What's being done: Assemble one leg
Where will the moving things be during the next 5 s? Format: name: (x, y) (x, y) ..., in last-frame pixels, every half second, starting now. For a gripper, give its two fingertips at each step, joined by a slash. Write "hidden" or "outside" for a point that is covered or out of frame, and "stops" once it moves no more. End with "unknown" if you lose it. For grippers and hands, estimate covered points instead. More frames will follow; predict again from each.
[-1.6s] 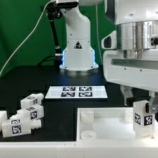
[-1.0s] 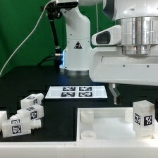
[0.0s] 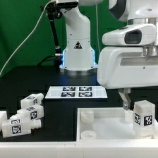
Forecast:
gripper: (132, 109)/outside (139, 109)/(154, 108) (139, 109)/(153, 108) (139, 108)/(152, 110) (141, 108)/(151, 112) (131, 106)/outside (130, 108)/outside (131, 111)/outside (139, 111)/(151, 110) (139, 110)/(153, 111) (141, 109)/(153, 112)

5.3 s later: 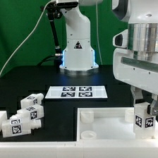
gripper: (142, 109)/(152, 113) (140, 108)/(153, 114) (133, 106)/outside (130, 109)/outside (133, 113)/outside (140, 113)/(153, 112) (139, 112)/(153, 113) (136, 111)/(149, 115) (137, 110)/(147, 115) (132, 110)/(157, 119) (128, 113)/outside

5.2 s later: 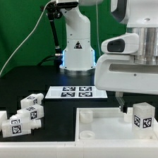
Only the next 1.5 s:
gripper: (128, 113)/outside (130, 112)/outside (130, 113)/(155, 112) (136, 113)/(150, 112)

